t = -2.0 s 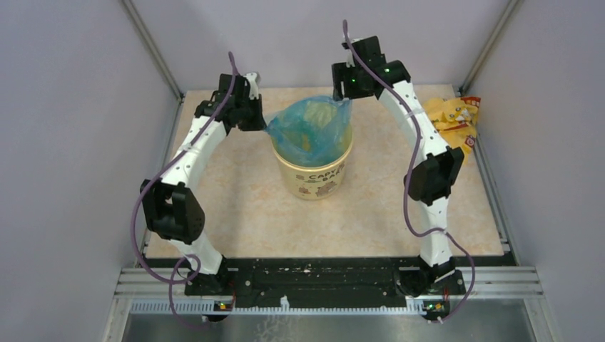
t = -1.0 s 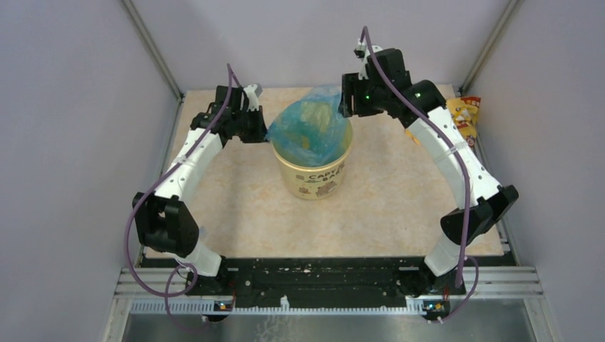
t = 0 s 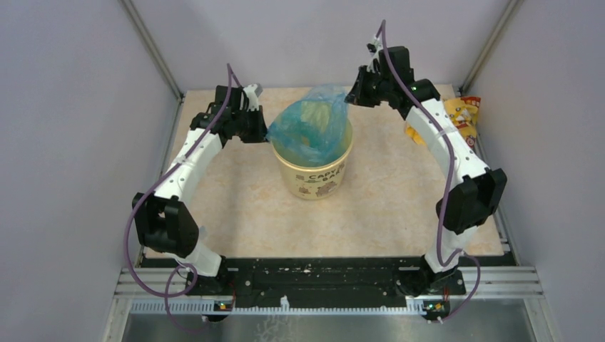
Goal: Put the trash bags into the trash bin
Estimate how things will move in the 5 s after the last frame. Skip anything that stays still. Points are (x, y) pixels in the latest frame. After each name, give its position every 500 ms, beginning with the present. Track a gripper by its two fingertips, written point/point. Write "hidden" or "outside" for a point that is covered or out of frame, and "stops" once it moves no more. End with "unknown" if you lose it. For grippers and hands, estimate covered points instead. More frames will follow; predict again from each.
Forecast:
translucent blue trash bag: (310, 126) (312, 133) (313, 136) (312, 136) (310, 136) (310, 136) (312, 139) (314, 144) (316, 146) stops
robot's left gripper: (271, 139)/(271, 139) (270, 150)/(270, 150) (271, 155)/(271, 155) (272, 154)/(272, 154) (273, 155)/(273, 155) (273, 155)/(273, 155) (273, 158)/(273, 158) (273, 159)/(273, 159) (274, 160)/(274, 160) (273, 159)/(273, 159) (275, 154)/(275, 154)
robot's right gripper: (346, 100)/(346, 100) (356, 121)/(357, 121) (363, 115)/(378, 116) (335, 131)/(357, 121) (323, 144)/(342, 129) (331, 141)/(331, 141) (344, 178)/(345, 177) (343, 192)/(343, 192) (342, 194)/(342, 193) (339, 194)/(352, 188) (355, 165)/(374, 164)

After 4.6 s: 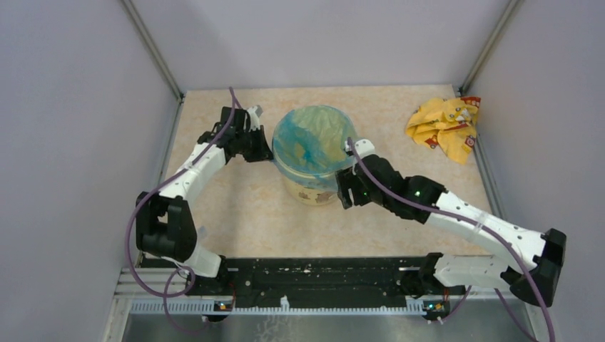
robot's left gripper: (274, 158)/(274, 158) (275, 154)/(275, 154) (275, 154)/(275, 154) (276, 154)/(276, 154) (275, 155)/(275, 155) (273, 159)/(273, 159) (271, 161)/(271, 161) (272, 165)/(272, 165) (271, 173)/(271, 173) (265, 176)/(272, 175) (256, 167)/(269, 165)
robot's right gripper: (340, 192)/(359, 184) (359, 153)/(375, 154) (357, 157)/(364, 163) (357, 154)/(359, 161) (357, 159)/(357, 159) (362, 159)/(362, 159) (368, 155)/(368, 155) (363, 169)/(363, 169) (366, 177)/(366, 177) (367, 170)/(376, 173) (370, 144)/(391, 149)

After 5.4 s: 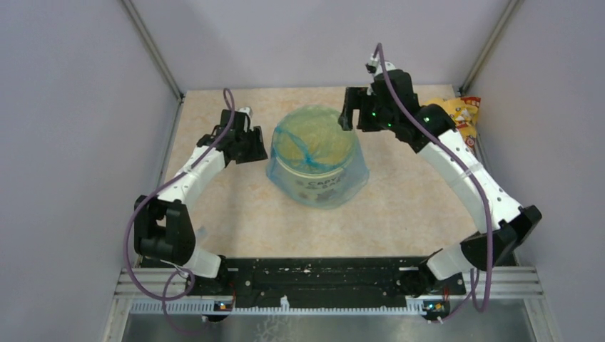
robot's left gripper: (254, 159)/(267, 156) (259, 161)/(268, 160) (267, 170)/(273, 170) stops
robot's right gripper: (340, 120)/(365, 119) (301, 146)/(323, 138) (304, 162)/(324, 153) (307, 175)/(326, 166) (308, 178)/(327, 169) (310, 180)/(328, 172) (312, 182)/(330, 174) (316, 188)/(333, 180) stops

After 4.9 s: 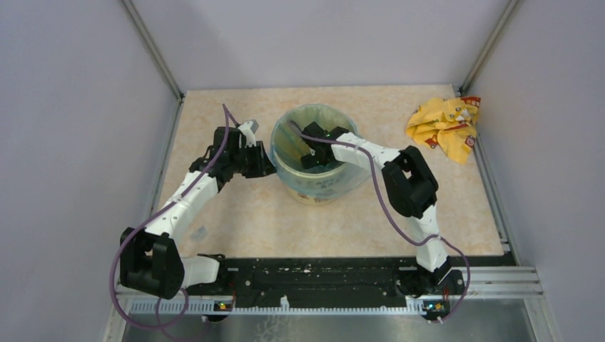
robot's right gripper: (318, 187)/(335, 179) (318, 183)/(335, 175) (319, 180)/(337, 172) (318, 174)/(337, 166) (315, 166)/(335, 158) (312, 152)/(335, 145) (343, 138)/(374, 138) (340, 144)/(362, 152) (333, 136)/(350, 145) (359, 139)/(378, 149) (372, 155)/(376, 158)

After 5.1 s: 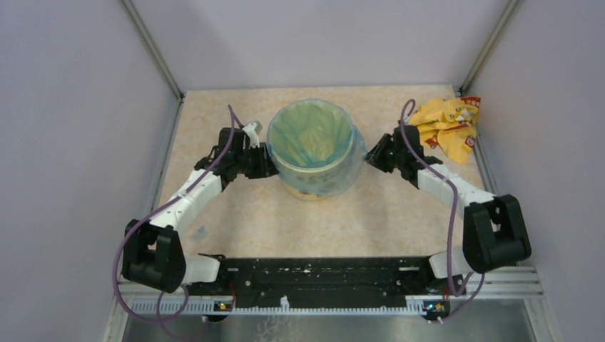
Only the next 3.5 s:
robot's left gripper: (273, 172)/(278, 171) (273, 172)/(279, 172) (263, 171)/(271, 170) (246, 158)/(268, 156) (252, 146)/(275, 149) (254, 141)/(277, 148) stops
robot's right gripper: (363, 158)/(367, 160) (346, 155)/(354, 158) (356, 157)/(374, 163) (367, 152)/(393, 160) (368, 134)/(392, 139) (363, 130)/(386, 131) stops

